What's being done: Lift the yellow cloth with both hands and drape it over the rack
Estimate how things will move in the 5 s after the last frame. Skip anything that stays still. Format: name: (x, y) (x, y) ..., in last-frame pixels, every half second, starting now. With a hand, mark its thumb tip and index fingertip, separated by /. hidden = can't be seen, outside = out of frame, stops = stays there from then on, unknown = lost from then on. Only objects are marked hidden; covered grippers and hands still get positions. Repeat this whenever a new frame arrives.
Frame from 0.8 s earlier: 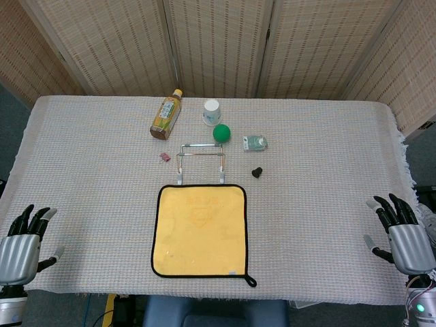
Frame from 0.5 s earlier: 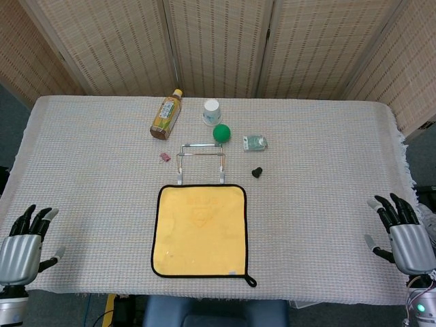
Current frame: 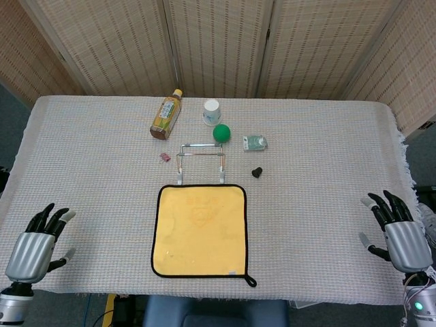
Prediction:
left robot hand: (74, 249)/(74, 213) (106, 258)/(119, 230) (132, 270)/(144, 251) (144, 275)/(155, 259) (152, 275)/(163, 261) (158, 272)/(167, 259) (161, 268)/(169, 257) stops
right robot hand: (360, 234)/(362, 200) (356, 234)/(355, 200) (354, 234)/(354, 200) (355, 234)/(356, 200) (358, 235)/(360, 200) (360, 236)/(361, 201) (340, 240)/(336, 207) (305, 251)/(297, 225) (269, 268)/(258, 253) (250, 280)/(238, 268) (245, 278)/(234, 268)

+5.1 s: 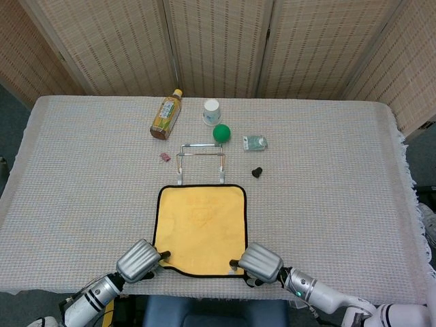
yellow cloth with black backing: (200, 231) (200, 230) (200, 227) (200, 216) (199, 196) (198, 175) (200, 159) (201, 150) (201, 149) (198, 151) (200, 161)
left robot hand: (162, 268)/(168, 260) (161, 267)/(167, 259) (159, 257)/(167, 250) (160, 229)/(166, 220) (164, 191)/(167, 179) (168, 157)/(167, 144) (166, 130)/(162, 117) (166, 119)/(164, 106) (164, 117)/(161, 104) (162, 121)/(162, 107) (159, 139)/(156, 107)
right robot hand: (245, 278)/(234, 268) (240, 275)/(232, 267) (232, 265)/(226, 258) (226, 240)/(221, 232) (225, 204)/(221, 194) (227, 170)/(226, 160) (230, 146)/(231, 136) (236, 131)/(236, 120) (235, 129)/(236, 119) (236, 131)/(230, 104) (248, 141)/(242, 103)

